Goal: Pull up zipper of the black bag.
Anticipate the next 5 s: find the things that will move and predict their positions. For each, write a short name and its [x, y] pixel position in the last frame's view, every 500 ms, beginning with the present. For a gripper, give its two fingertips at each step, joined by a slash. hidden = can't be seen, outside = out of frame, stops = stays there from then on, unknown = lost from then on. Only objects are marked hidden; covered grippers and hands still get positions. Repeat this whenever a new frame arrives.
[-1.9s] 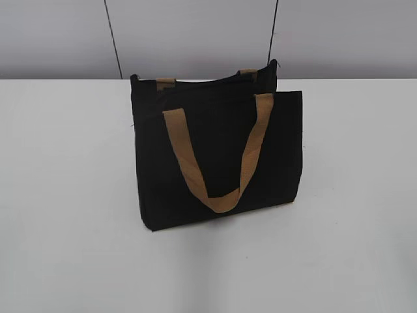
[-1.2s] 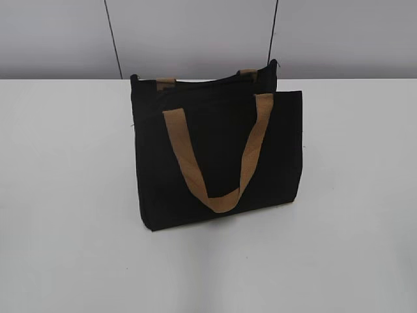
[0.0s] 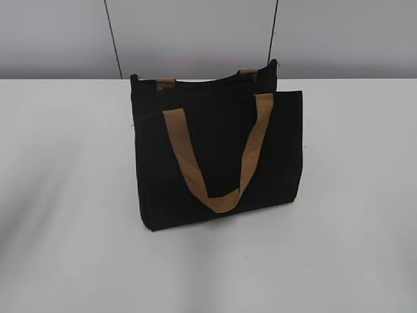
metal zipper pull with ring: hidden hidden hidden hidden hidden hidden hidden hidden hidden [115, 104] [142, 94]
robot's left gripper: outside outside/[9, 70] [20, 94]/[35, 93] [60, 133]/[74, 135] [112, 180]/[126, 186] [127, 155]/[143, 165] [141, 145]/[155, 156] [145, 153]/[155, 163] [149, 155]/[150, 155] [126, 133]/[127, 134] [110, 100]/[111, 101]

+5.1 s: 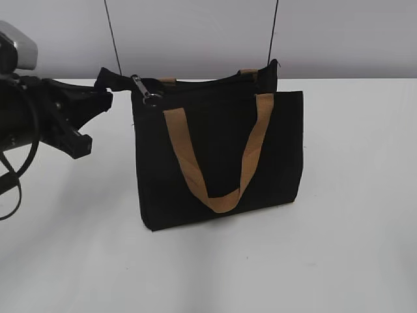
metal zipper pull with ring: [147, 92] [147, 94] [146, 94] [147, 94] [148, 95] [148, 94] [148, 94] [148, 94] [147, 96] [145, 101] [163, 86]
robot's left gripper: [109, 97]/[110, 98] [107, 92]/[107, 93] [107, 91]/[108, 91] [108, 87]/[108, 88] [110, 77]/[111, 77] [112, 72]/[113, 73] [113, 69]/[114, 69] [113, 68]/[114, 69] [112, 74]/[112, 75] [92, 117]/[93, 117] [92, 118]/[93, 119]
robot's right gripper: outside outside outside [332, 192]/[347, 162] [205, 121]/[217, 97] [153, 93]/[164, 78] [149, 105]/[160, 92] [152, 102]/[156, 97] [154, 100]/[154, 100] [160, 104]/[160, 104] [175, 84]/[175, 84]

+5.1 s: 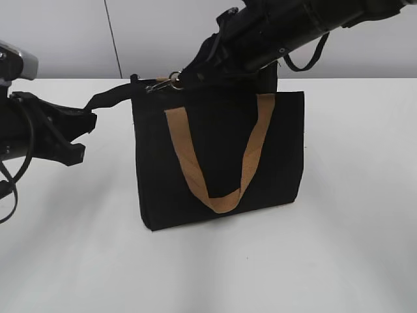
metal zipper pull with ring: [166, 83] [196, 82] [256, 74] [263, 81] [261, 87] stops
robot's left gripper: [92, 119]/[93, 119] [88, 126]/[89, 127] [85, 130]/[86, 130] [81, 127]/[83, 127] [39, 134]/[70, 133] [1, 141]/[30, 137] outside outside outside stops
robot's right gripper: [183, 80]/[183, 80] [212, 79]/[212, 79] [271, 77]/[271, 77] [266, 78]/[269, 77] [268, 85]/[285, 77] [311, 118]/[330, 104] [394, 161]/outside outside stops

